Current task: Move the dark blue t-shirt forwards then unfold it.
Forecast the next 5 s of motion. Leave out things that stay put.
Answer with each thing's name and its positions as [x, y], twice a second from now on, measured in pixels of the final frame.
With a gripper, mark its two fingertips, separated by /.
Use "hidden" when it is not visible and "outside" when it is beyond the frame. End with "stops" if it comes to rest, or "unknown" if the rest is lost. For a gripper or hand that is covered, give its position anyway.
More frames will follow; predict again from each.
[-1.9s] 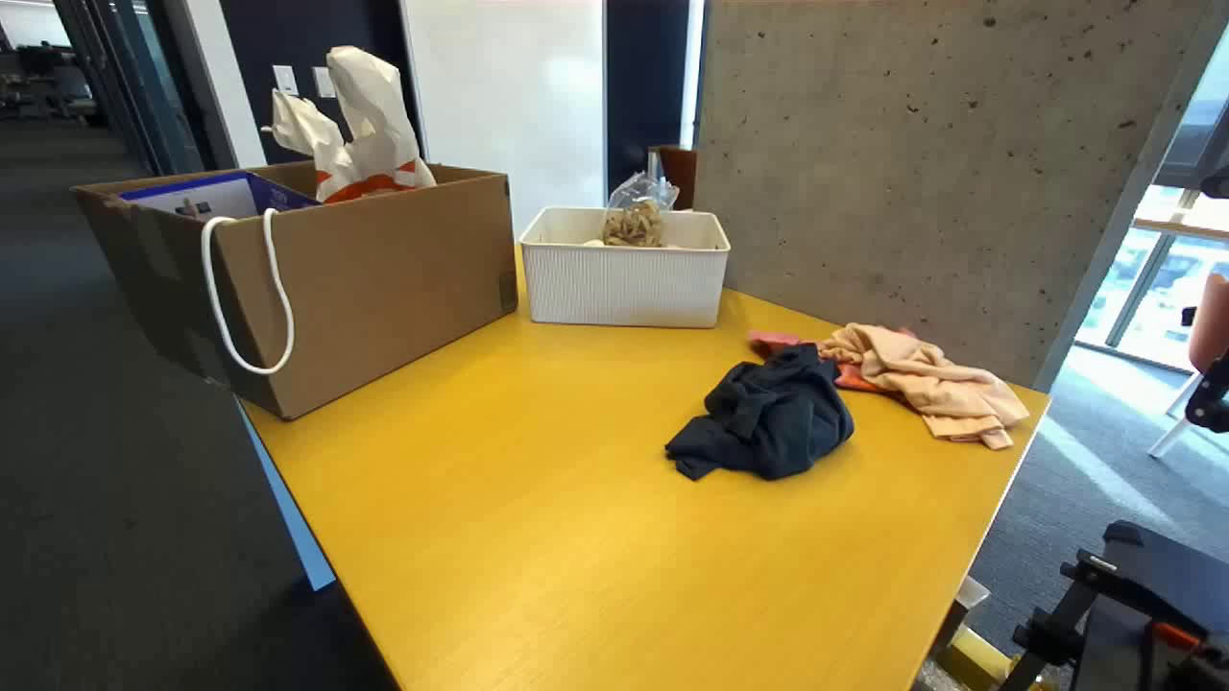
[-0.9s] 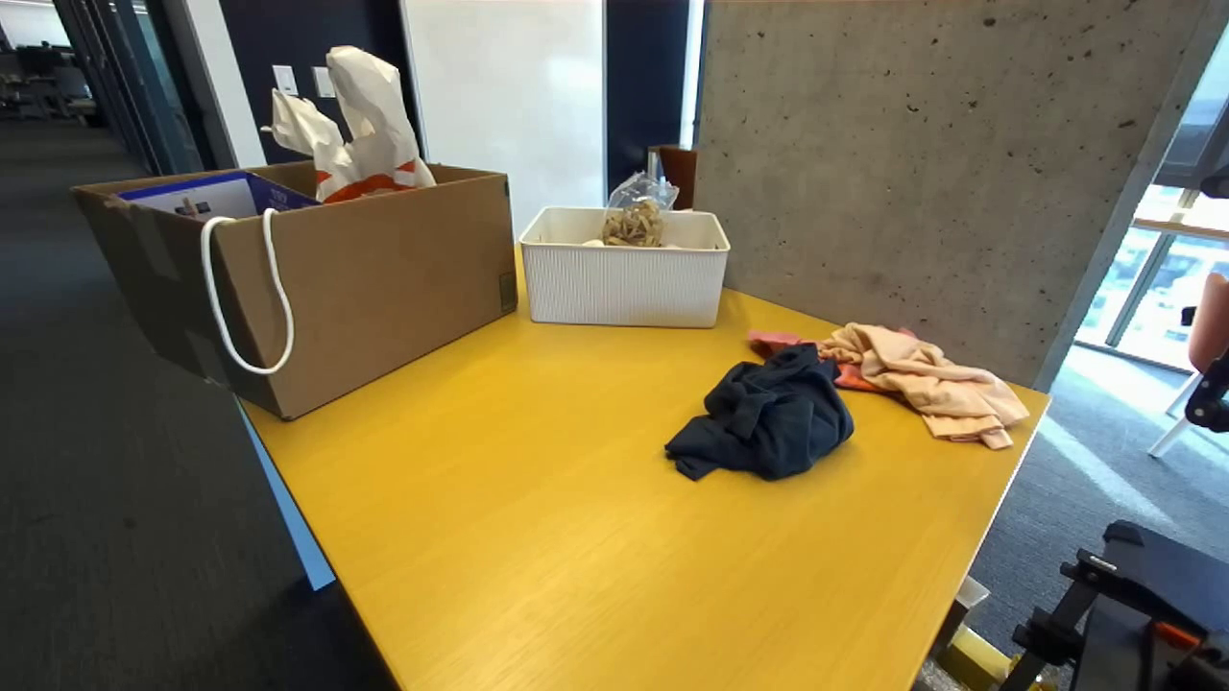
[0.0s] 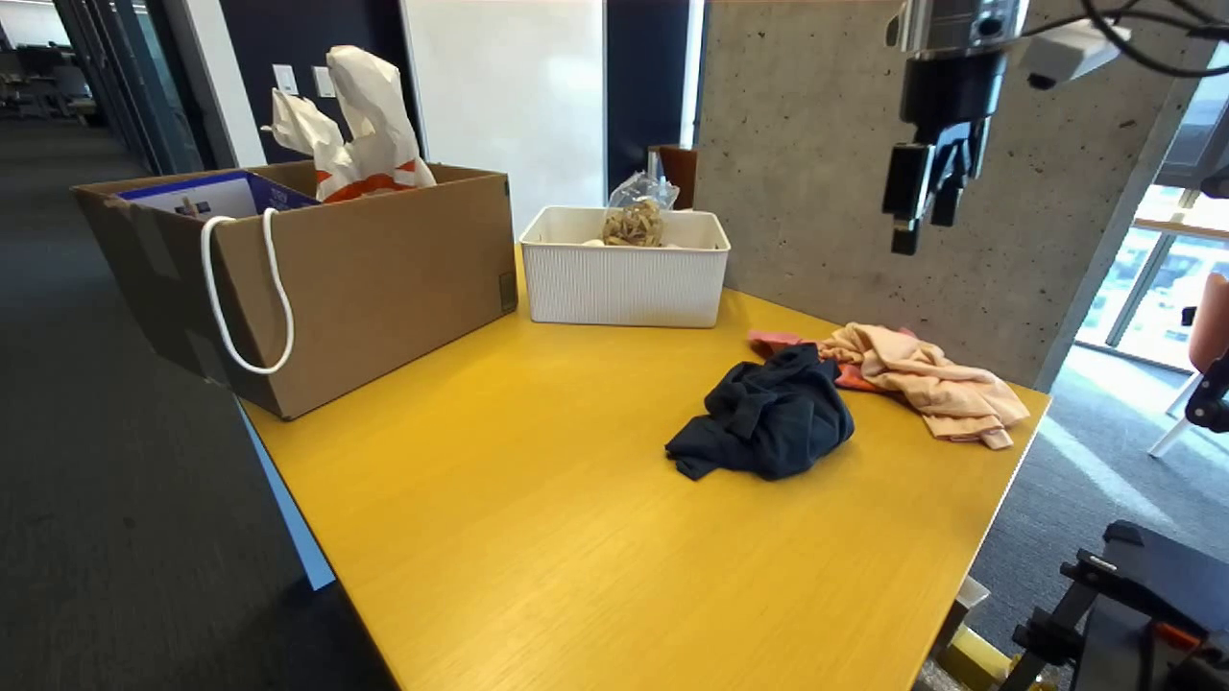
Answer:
dark blue t-shirt: [766, 415] [766, 415] [766, 415] [766, 415] [766, 415] [760, 418] [760, 417] [761, 411] [764, 396] [785, 493] [789, 515]
gripper: [943, 225]/[907, 252] [858, 286]/[822, 314] [840, 310]/[806, 339] [840, 333]/[832, 366] [827, 346]/[829, 379] [778, 376]/[780, 415] [779, 383]/[780, 406] [786, 382]/[786, 386] [785, 333]/[783, 336] [823, 424]/[821, 436] [846, 404]/[831, 451]

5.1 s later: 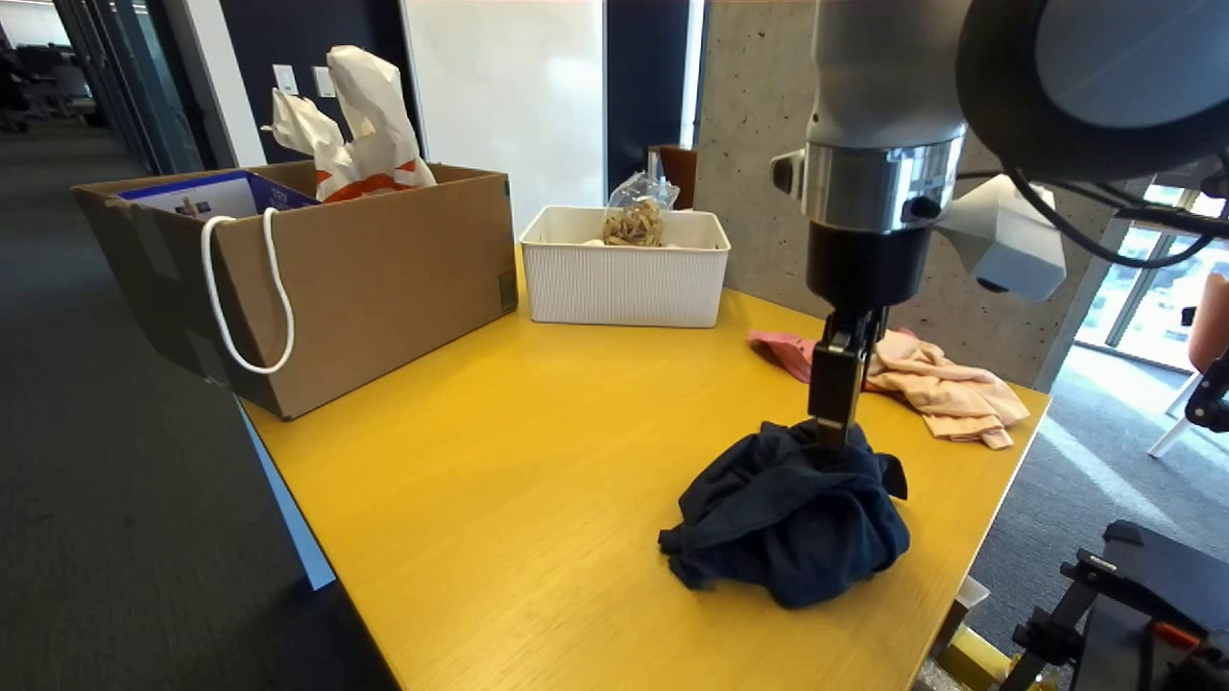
dark blue t-shirt: [789, 514] [789, 514] [789, 514] [789, 514] [789, 514] [788, 507] [780, 465] [763, 404] [748, 324] [767, 227] [812, 225]
gripper: [850, 389]/[831, 439] [921, 365]/[893, 414] [926, 414]/[916, 471] [887, 429]/[885, 482] [879, 456]/[878, 477] [865, 441]/[865, 443] [833, 331]/[833, 333] [805, 261]/[804, 262] [802, 150]/[800, 151] outside outside

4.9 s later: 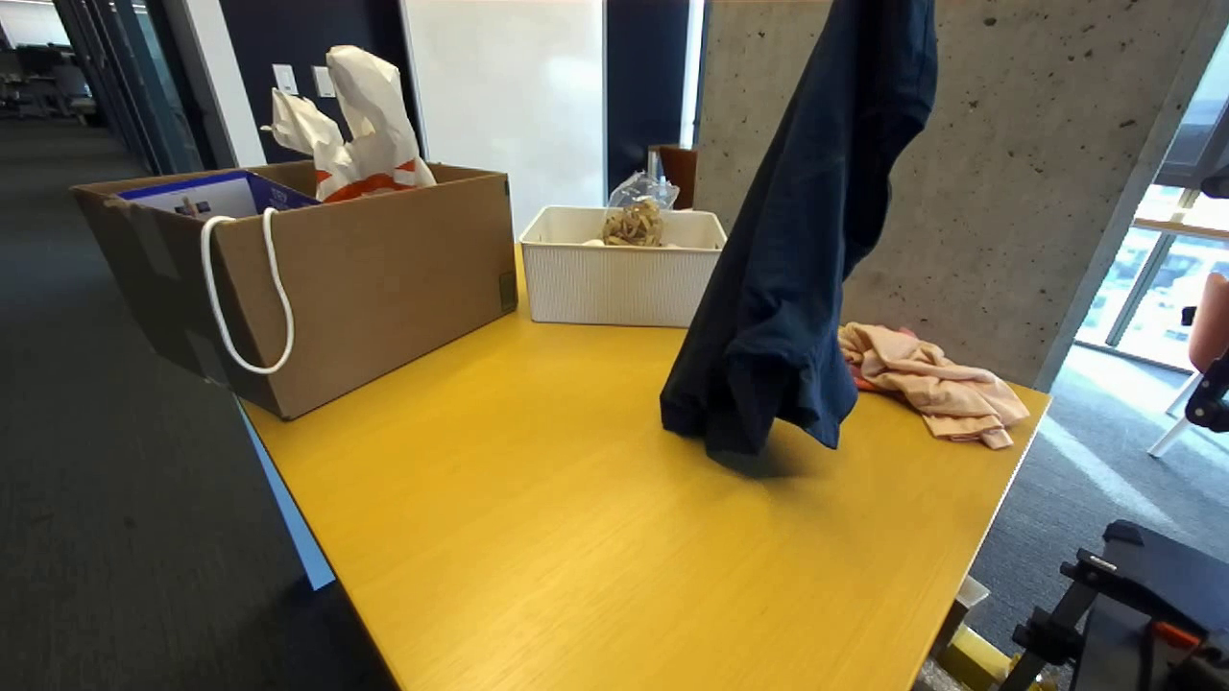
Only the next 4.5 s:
dark blue t-shirt: [803, 230] [871, 189] [808, 246] [769, 344] [765, 408] [755, 441] [748, 457] [743, 464] stops
gripper: outside outside [847, 21]/[845, 21] [801, 209]/[800, 210] [814, 330]/[815, 331] [777, 427]/[777, 429] [724, 455]/[724, 457] [682, 411]/[688, 433] [723, 337]/[724, 387] [814, 300]/[814, 348]

